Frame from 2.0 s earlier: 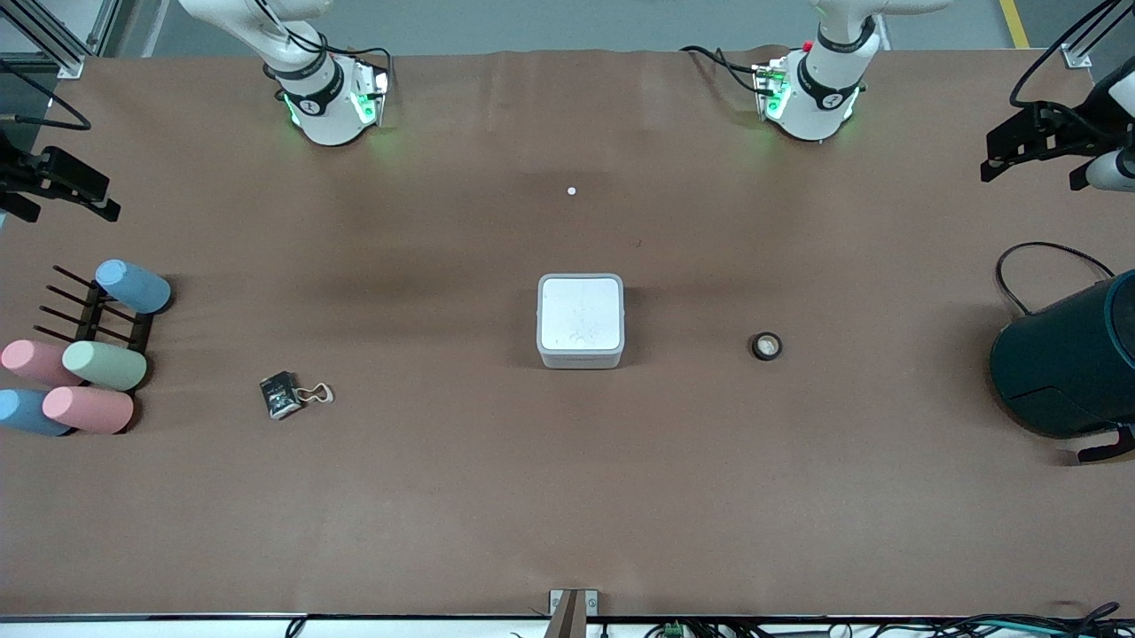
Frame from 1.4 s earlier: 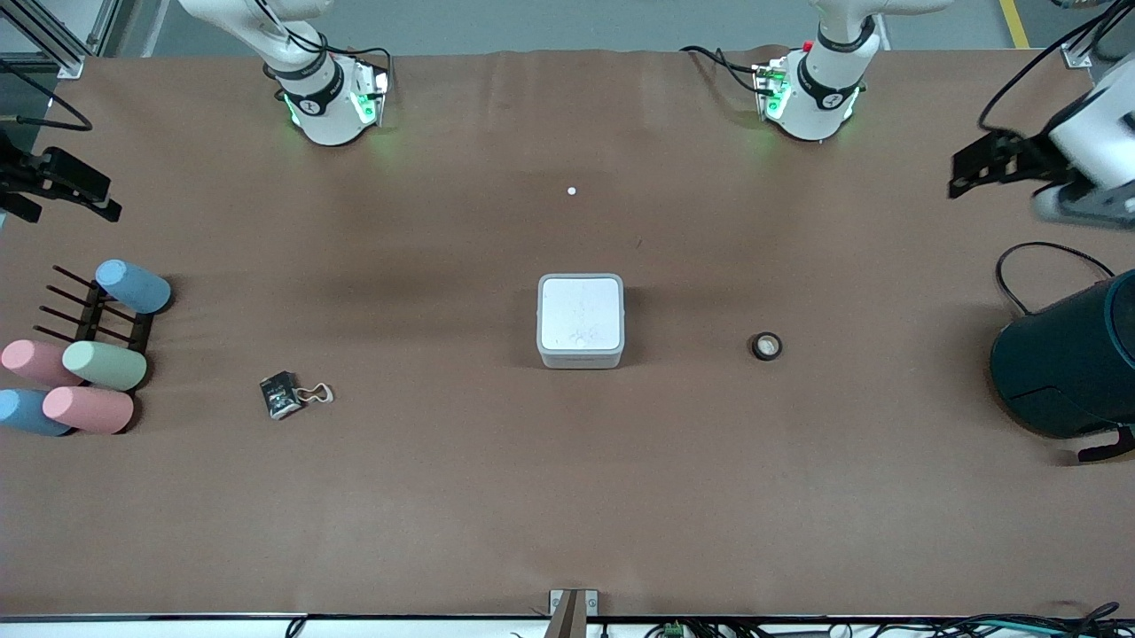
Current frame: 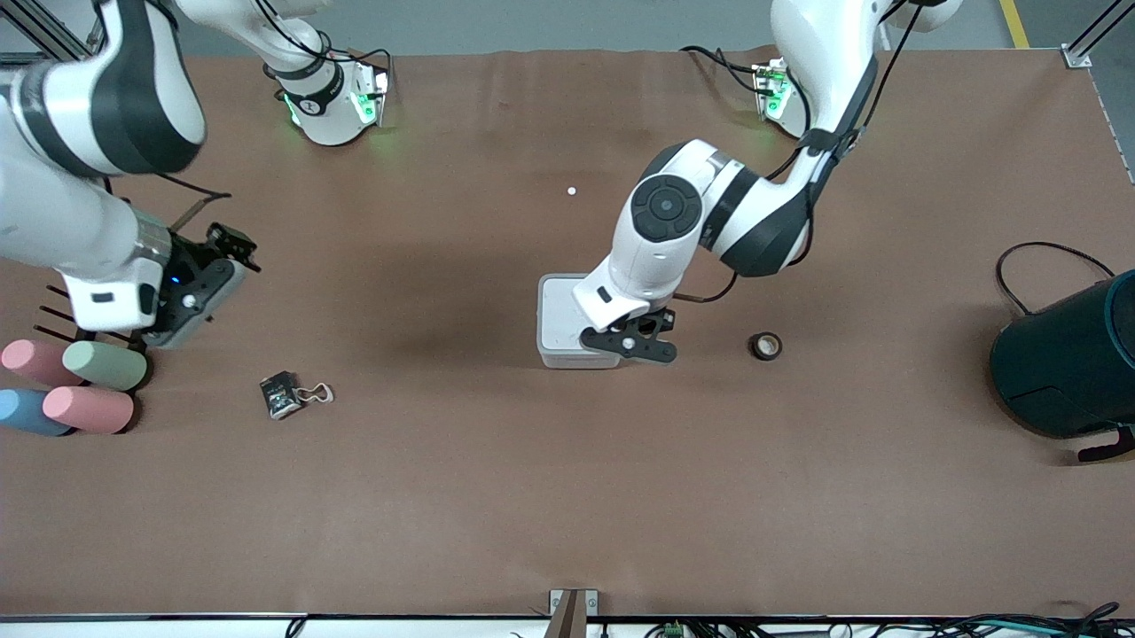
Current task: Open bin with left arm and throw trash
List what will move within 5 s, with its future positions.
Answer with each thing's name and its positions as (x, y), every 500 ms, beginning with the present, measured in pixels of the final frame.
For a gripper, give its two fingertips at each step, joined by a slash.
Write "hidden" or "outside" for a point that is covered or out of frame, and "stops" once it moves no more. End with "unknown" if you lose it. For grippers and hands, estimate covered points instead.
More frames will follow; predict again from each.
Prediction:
curled white strip: (316, 393) (316, 393) (316, 393) (316, 393) (316, 393) (316, 393) (321, 393) (339, 390) (357, 388) (398, 379) (489, 343)
robot's left gripper: (621, 333)/(622, 333) (597, 343)/(598, 343) (585, 357)/(585, 357) (575, 356)/(575, 356) (571, 350)/(571, 351) (579, 339)/(580, 339) (579, 337)/(579, 337) (603, 324)/(605, 324) (723, 338)/(757, 342) (743, 354)/(796, 357) (743, 350)/(791, 353)
robot's right gripper: (208, 313)/(253, 268) (261, 376)/(282, 326) (268, 398)/(285, 350) (283, 409)/(298, 364) (299, 413)/(312, 371) (302, 415)/(314, 378) (308, 407)/(314, 388) (307, 400)/(308, 397) (341, 394)/(342, 392) (395, 373)/(396, 371) (484, 334)/(485, 332)

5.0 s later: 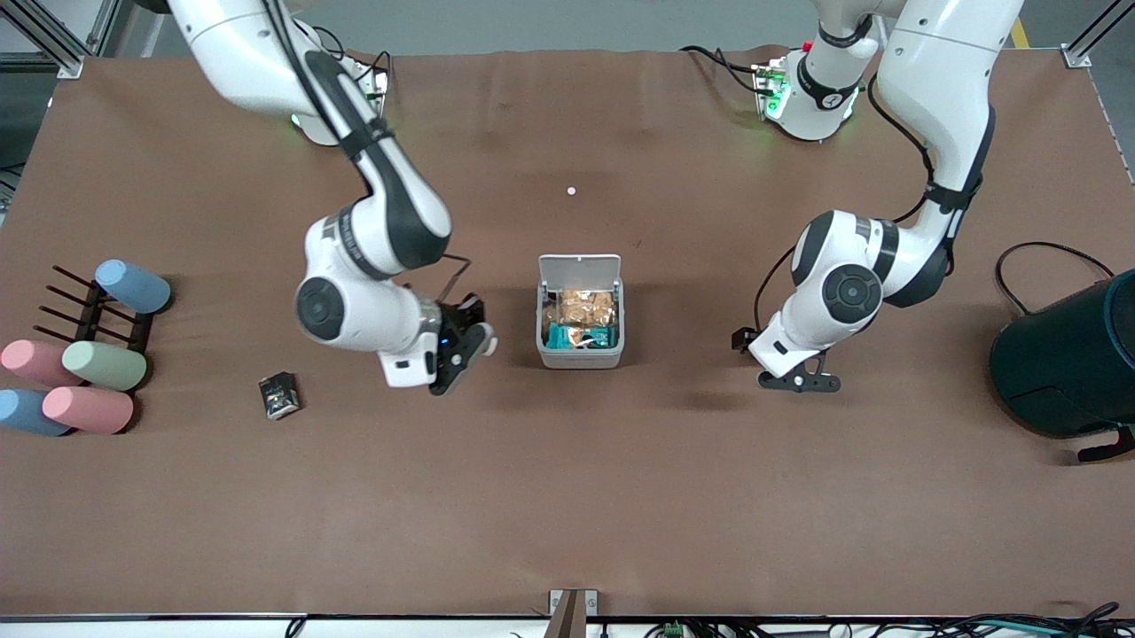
curled white strip: (486, 344) (571, 305) (580, 306) hidden hidden hidden hidden hidden hidden hidden hidden
robot's left gripper: (744, 350)/(792, 353) (740, 351)/(783, 354) (750, 353)/(776, 354) (751, 341)/(780, 343) (655, 318)/(685, 319) (583, 319)/(613, 319) (565, 320)/(594, 320) (556, 323)/(607, 322) (637, 329)/(694, 329) (803, 306)/(869, 303) (860, 238)/(928, 237)
robot's right gripper: (481, 335)/(483, 333) (565, 296)/(567, 294) (566, 305)/(578, 296) (546, 318)/(583, 292) (449, 363)/(486, 337) (357, 394)/(393, 365) (294, 401)/(332, 377) (260, 402)/(300, 382) (247, 409)/(287, 390) (259, 408)/(297, 389) (271, 405)/(295, 393)

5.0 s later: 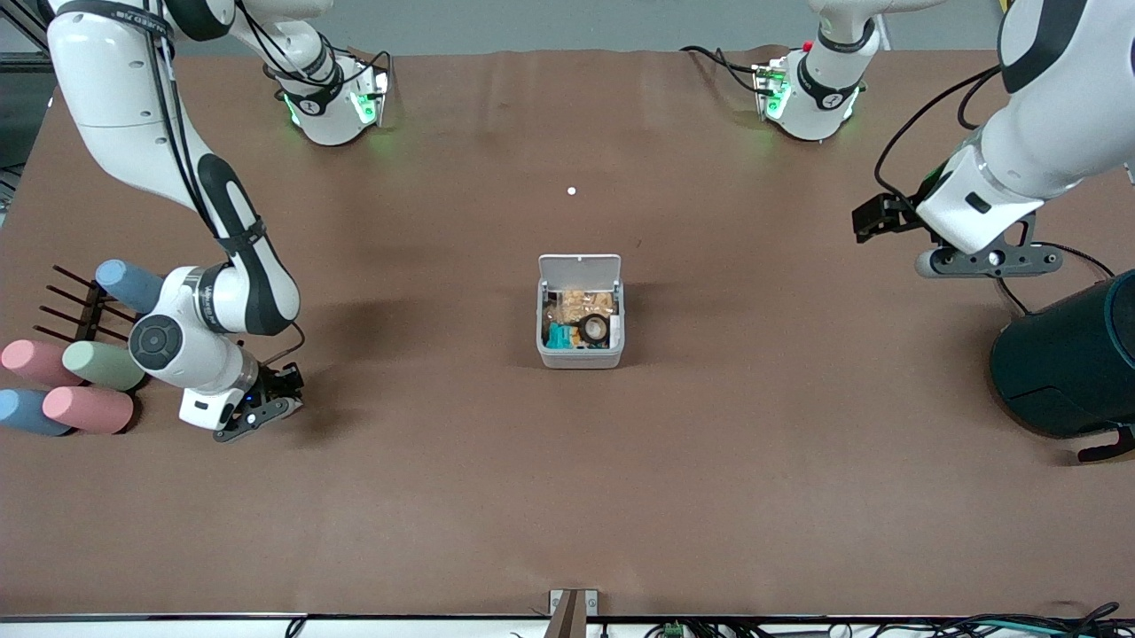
small black packet: (280, 395) (280, 395) (323, 397) (417, 376) (487, 347) (547, 316) (565, 312) (567, 320) stops
robot's left gripper: (859, 240)/(928, 238) (872, 221)/(941, 221) (921, 196)/(994, 194) (943, 213)/(1013, 209) (938, 241)/(1007, 235) (964, 231)/(1040, 231) (986, 218)/(1065, 220) stops
robot's right gripper: (271, 405)/(295, 393) (276, 403)/(293, 394) (322, 406)/(339, 397) (419, 383)/(437, 380) (501, 348)/(520, 348) (551, 315)/(572, 316) (543, 313)/(580, 313) (508, 337)/(547, 337) (419, 363)/(461, 355) (311, 355)/(359, 341) (147, 307)/(210, 295)

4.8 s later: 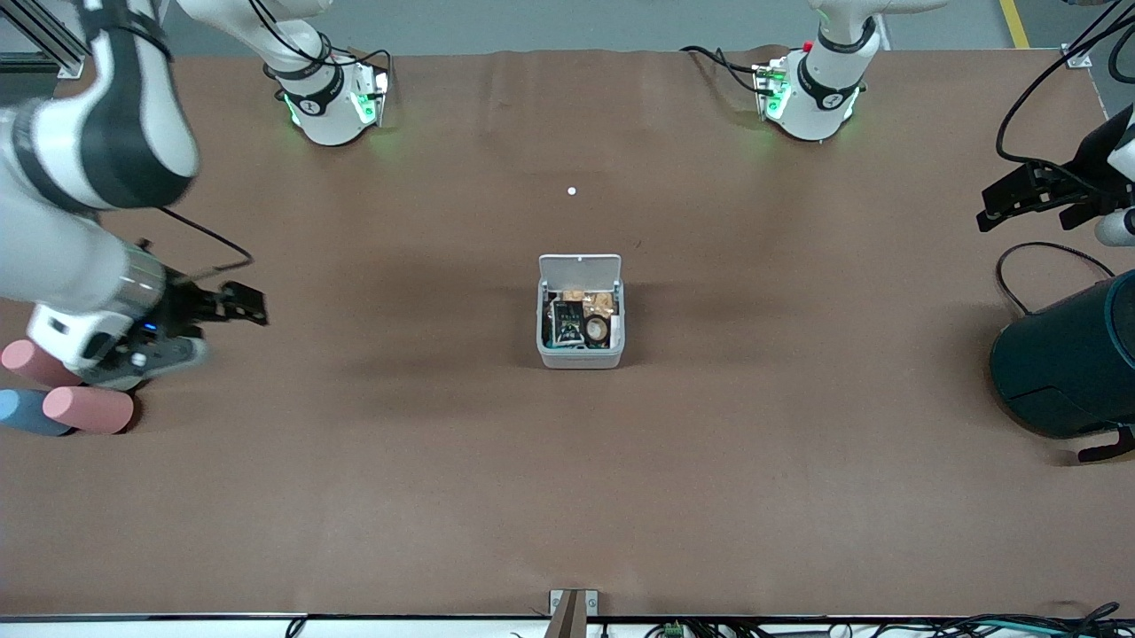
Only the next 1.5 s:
robot's right gripper: (206, 335)/(264, 320) (87, 273)/(154, 263) outside/(68, 215) (6, 222)/(85, 216)

